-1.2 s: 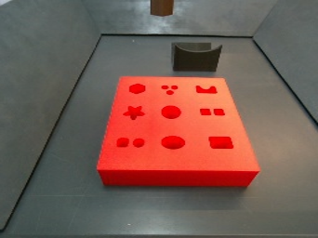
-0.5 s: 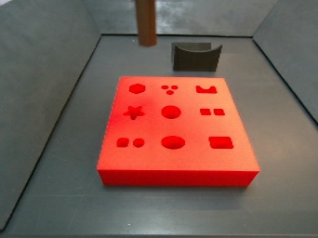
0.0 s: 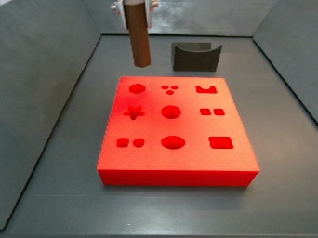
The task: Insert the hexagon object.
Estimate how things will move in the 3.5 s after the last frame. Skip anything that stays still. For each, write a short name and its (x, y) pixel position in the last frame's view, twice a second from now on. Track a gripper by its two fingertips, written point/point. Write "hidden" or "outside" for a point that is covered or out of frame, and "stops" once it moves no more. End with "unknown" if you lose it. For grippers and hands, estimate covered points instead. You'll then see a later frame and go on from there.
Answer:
brown hexagonal peg: (139, 34) (137, 45) (136, 57) (136, 66) (137, 72) (135, 79) (134, 86) (135, 95)
red block with shaped holes: (175, 125) (175, 125) (175, 125) (175, 125) (177, 125) (177, 127) (178, 130) (181, 135)
gripper: (148, 26)/(126, 28) (147, 45)/(125, 46) (146, 53)/(125, 53) (143, 60)/(123, 61) (146, 64)/(127, 66) (144, 73)/(125, 74) (143, 80)/(124, 82) (143, 90)/(123, 91)

